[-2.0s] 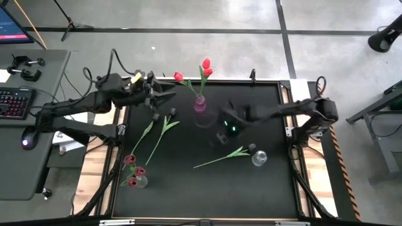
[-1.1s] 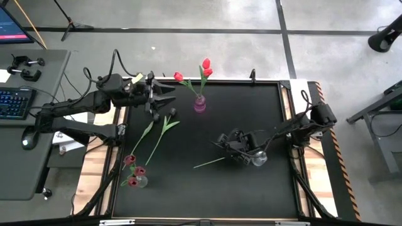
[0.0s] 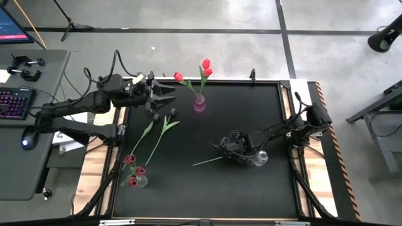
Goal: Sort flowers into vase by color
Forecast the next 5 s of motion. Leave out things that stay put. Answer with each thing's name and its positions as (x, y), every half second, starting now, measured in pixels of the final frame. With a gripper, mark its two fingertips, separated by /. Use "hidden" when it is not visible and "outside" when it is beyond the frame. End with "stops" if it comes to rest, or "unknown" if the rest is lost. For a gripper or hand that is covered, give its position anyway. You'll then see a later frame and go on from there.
black tulip with green stem: (228, 156) (225, 155) (232, 131) (252, 126) (271, 121) (273, 124) (275, 127) (277, 130) (274, 135) (270, 140) (269, 140)
right gripper: (229, 156)/(228, 154) (225, 156)/(225, 153) (227, 129)/(227, 127) (248, 127)/(248, 125) (268, 125)/(268, 123) (270, 128)/(270, 126) (272, 130)/(272, 128) (274, 133)/(274, 131) (272, 139)/(272, 137) (272, 144)/(274, 137) (276, 155)/(276, 146)

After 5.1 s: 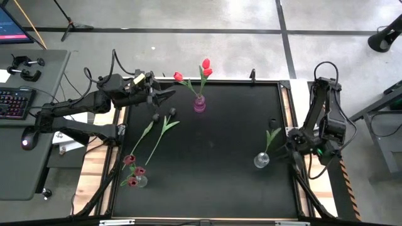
black tulip with green stem: (162, 133) (162, 133) (162, 133) (162, 133) (162, 133) (162, 133) (164, 133) (177, 126) (197, 123) (225, 127) (251, 131)
left gripper: (176, 92)/(175, 83) (177, 99)/(177, 92) (172, 112)/(174, 104) (166, 125)/(172, 117) (160, 134)/(170, 127) (160, 133)/(167, 128) (164, 131)/(167, 128) (177, 126)/(178, 123) (198, 125)/(198, 122) (227, 131)/(227, 129) (254, 136)/(254, 134)
right gripper: (276, 158)/(276, 149) (271, 154)/(270, 151) (263, 124)/(264, 120) (255, 93)/(259, 90) (249, 68)/(258, 63) (240, 72)/(250, 67) (239, 73)/(248, 68) (237, 76)/(246, 69) (238, 79)/(244, 70) (243, 82)/(243, 69) (240, 85)/(240, 73)

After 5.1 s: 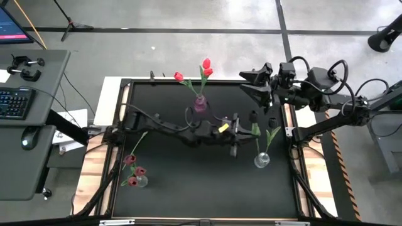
black tulip with green stem: (256, 132) (265, 135) (266, 134) (267, 134) (268, 137) (265, 145) (259, 153) (257, 151) (258, 148) stops
left gripper: (259, 137)/(259, 135) (267, 138)/(267, 136) (269, 136)/(269, 134) (269, 136)/(269, 135) (269, 140)/(269, 138) (268, 149)/(269, 142) (262, 159)/(266, 150) (256, 154)/(261, 145) (242, 140)/(246, 130) (215, 137)/(220, 127) (172, 135)/(180, 127)
right gripper: (239, 86)/(239, 73) (239, 85)/(239, 73) (238, 86)/(238, 73) (237, 86)/(238, 74) (237, 87)/(238, 74) (237, 87)/(238, 74) (237, 87)/(238, 74) (237, 87)/(238, 74) (237, 87)/(238, 74) (236, 87)/(238, 75) (234, 93)/(236, 80)

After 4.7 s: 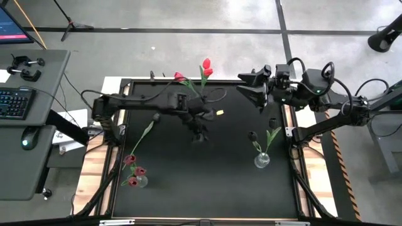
black tulip with green stem: (142, 137) (142, 137) (142, 137) (142, 137) (142, 137) (147, 137) (177, 128) (207, 119) (231, 113) (246, 113) (249, 119)
left gripper: (202, 139)/(209, 130) (153, 132)/(160, 124) (141, 135)/(151, 128) (141, 135)/(150, 130) (144, 134)/(147, 132) (150, 135)/(153, 132) (179, 128)/(181, 125) (209, 120)/(209, 118) (232, 116)/(232, 114) (248, 116)/(248, 114) (251, 122)/(251, 120)
right gripper: (236, 87)/(237, 75) (232, 97)/(236, 83) (225, 88)/(233, 79) (223, 83)/(231, 76) (225, 83)/(234, 75) (225, 83)/(234, 75) (235, 81)/(243, 70) (244, 78)/(252, 66) (250, 76)/(257, 64) stops

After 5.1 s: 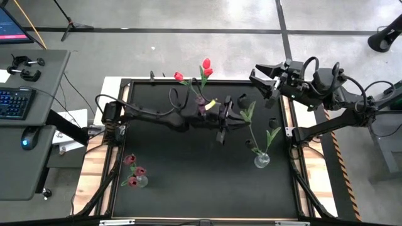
black tulip with green stem: (249, 121) (251, 110) (259, 123) (262, 127) (263, 130) (264, 132) (265, 133) (265, 134) (266, 134) stops
left gripper: (251, 124)/(251, 122) (252, 112)/(252, 110) (260, 128)/(260, 126) (262, 130)/(262, 128) (264, 132)/(264, 130) (265, 134)/(265, 132) (266, 134)/(266, 133) (266, 135)/(266, 133) (266, 135)/(266, 133) (266, 137)/(267, 135) (266, 139)/(267, 136)

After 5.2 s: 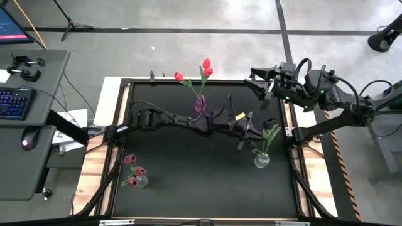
black tulip with green stem: (266, 137) (265, 139) (263, 141) (261, 142) stops
left gripper: (266, 140)/(267, 137) (265, 136)/(267, 131) (263, 133)/(266, 124) (255, 129)/(259, 119) (226, 123)/(228, 117) (196, 118)/(197, 114) (173, 116)/(173, 115) (166, 119)/(166, 117) stops
right gripper: (244, 80)/(251, 69) (244, 80)/(251, 69) (244, 80)/(251, 69) (244, 81)/(250, 70) (242, 85)/(247, 75) (239, 89)/(244, 79) (242, 96)/(246, 89) (257, 101)/(261, 98) (276, 99)/(276, 98) (273, 108)/(273, 106) (275, 114)/(275, 112)

